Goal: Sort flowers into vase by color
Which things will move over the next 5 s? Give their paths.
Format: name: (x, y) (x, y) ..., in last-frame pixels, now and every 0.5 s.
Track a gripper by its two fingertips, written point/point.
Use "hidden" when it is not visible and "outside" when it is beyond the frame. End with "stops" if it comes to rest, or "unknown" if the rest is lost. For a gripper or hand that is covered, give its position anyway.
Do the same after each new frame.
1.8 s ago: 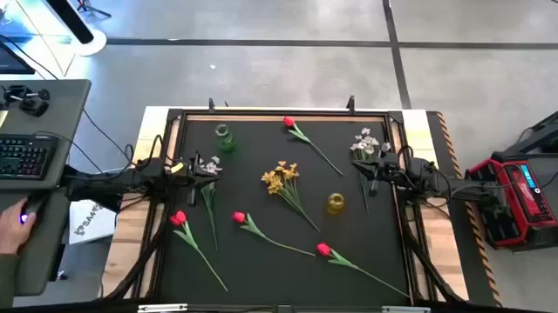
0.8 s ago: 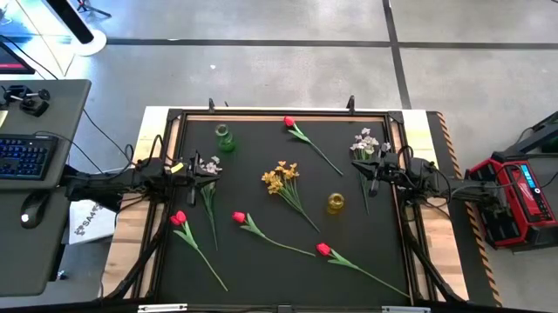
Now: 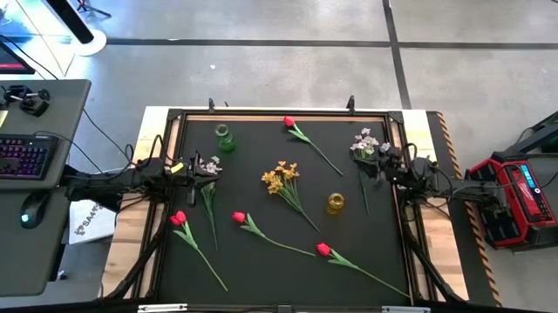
white flower bunch: (364, 160) (364, 160) (364, 160) (364, 160) (364, 160) (364, 160) (358, 160) (353, 159) (351, 156) (349, 154) (347, 152)
right gripper: (350, 157)/(353, 153) (354, 156)/(358, 152) (354, 168)/(361, 161) (354, 178)/(364, 170) (357, 178)/(367, 173) (360, 177)/(364, 175) (358, 177)/(362, 175) (357, 177)/(359, 175) (351, 177)/(353, 175) (346, 177)/(347, 175) (342, 178)/(343, 175)

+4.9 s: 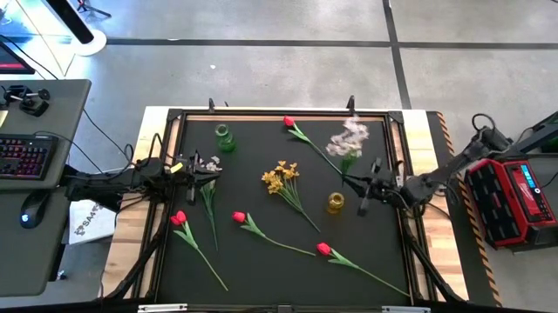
white flower bunch: (347, 151) (348, 153) (349, 156) (345, 159) (337, 164) (329, 169) (319, 172) (318, 172) (315, 175) stops
left gripper: (221, 175)/(221, 177) (221, 173)/(221, 174) (221, 171)/(221, 172) (221, 170)/(221, 171) (221, 170)/(221, 171) (221, 170)/(221, 171) (221, 170)/(221, 171) (221, 169)/(221, 170) (221, 166)/(221, 168) (220, 161)/(221, 163) (219, 154)/(223, 157)
right gripper: (342, 177)/(343, 175) (342, 181)/(343, 178) (342, 184)/(343, 181) (339, 187)/(340, 183) (336, 190)/(338, 184) (334, 194)/(336, 184) (333, 197)/(336, 185) (329, 201)/(332, 186) (330, 202)/(334, 186) (333, 208)/(337, 191) (334, 218)/(338, 200)

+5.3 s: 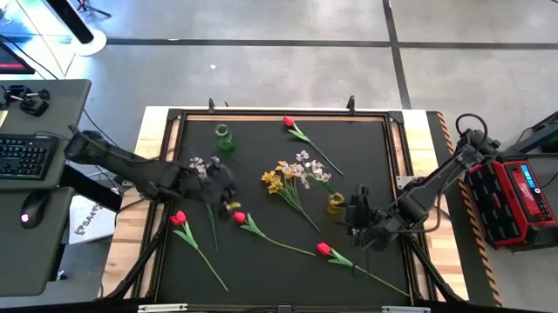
red tulip: (265, 235) (265, 235) (265, 235) (266, 234) (264, 234) (255, 231) (248, 197) (227, 145) (210, 117) (210, 108) (210, 99)
left gripper: (222, 163)/(230, 163) (232, 205)/(244, 202) (242, 229)/(255, 218) (246, 227)/(254, 221) (249, 225)/(253, 222) (251, 217)/(254, 216) (244, 191)/(247, 190) (224, 142)/(227, 143) (207, 115)/(209, 116) (207, 104)/(210, 105) (207, 92)/(210, 94)
right gripper: (334, 223)/(338, 204) (335, 227)/(338, 209) (335, 228)/(337, 210) (335, 227)/(337, 210) (337, 228)/(337, 211) (341, 233)/(340, 217) (343, 231)/(343, 216) (342, 227)/(344, 210) stops

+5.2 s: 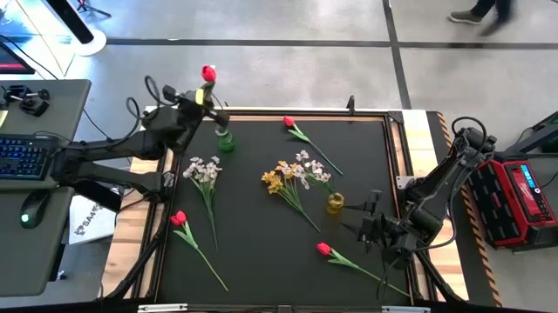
red tulip: (210, 96) (207, 98) (206, 102) (212, 109) (214, 112) (216, 118) (213, 120) (212, 124) (207, 123) (203, 112) (201, 114)
left gripper: (208, 88)/(210, 90) (204, 89)/(207, 91) (202, 93)/(204, 95) (209, 102)/(211, 103) (211, 104)/(214, 106) (211, 110)/(215, 113) (207, 108)/(215, 118) (206, 109)/(216, 124) (201, 104)/(213, 119) (196, 104)/(212, 116) (206, 141)/(228, 152)
right gripper: (340, 223)/(344, 206) (340, 223)/(344, 206) (340, 223)/(344, 206) (340, 223)/(344, 206) (340, 223)/(344, 206) (340, 224)/(343, 206) (339, 225)/(343, 208) (339, 226)/(343, 209) (339, 227)/(343, 210) (340, 230)/(343, 214) (346, 246)/(344, 229)

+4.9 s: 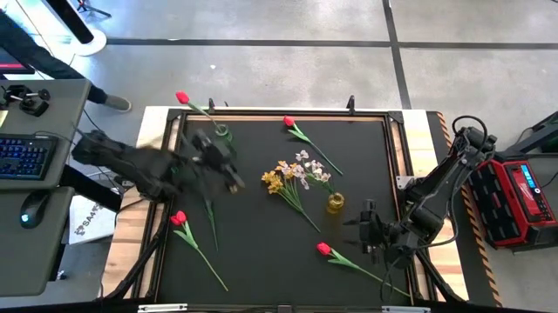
yellow flower bunch: (288, 190) (288, 190) (288, 190) (288, 190) (288, 190) (288, 190) (288, 190) (288, 190) (287, 190) (285, 194) (286, 205)
left gripper: (201, 130)/(221, 139) (219, 171)/(241, 184) (231, 188)/(248, 198) (249, 194)/(259, 203) (256, 191)/(263, 200) (256, 198)/(261, 208) (255, 204)/(258, 216) (254, 206)/(256, 219) stops
right gripper: (344, 241)/(343, 223) (347, 256)/(350, 236) (333, 251)/(348, 225) (316, 242)/(331, 220) (303, 242)/(307, 226) (297, 227)/(307, 216) (291, 213)/(306, 206) (292, 206)/(304, 202) (295, 206)/(299, 205) (293, 209)/(296, 207) (298, 218)/(300, 216)

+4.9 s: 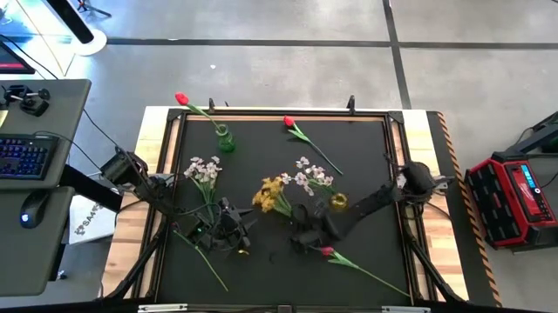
white flower bunch: (315, 181) (315, 181) (315, 181) (315, 181) (315, 181) (315, 181) (315, 181) (315, 181) (315, 181) (316, 173) (321, 166)
yellow flower bunch: (281, 204) (305, 205) (345, 201) (343, 209) (319, 232) (351, 208) (347, 183) (339, 184) (333, 185) (328, 183) (322, 183)
left gripper: (255, 209)/(257, 220) (253, 210)/(255, 222) (254, 209)/(256, 220) (255, 207)/(259, 218) (257, 206)/(262, 216) (260, 210)/(264, 219) (262, 210)/(266, 220) stops
right gripper: (292, 217)/(295, 215) (322, 225)/(323, 223) (344, 219)/(347, 217) (344, 223)/(346, 221) (334, 241)/(335, 238) (350, 217)/(351, 215) (347, 199)/(348, 197) (343, 197)/(344, 195) (337, 197)/(338, 195) (334, 196)/(335, 192) (332, 198)/(335, 185)

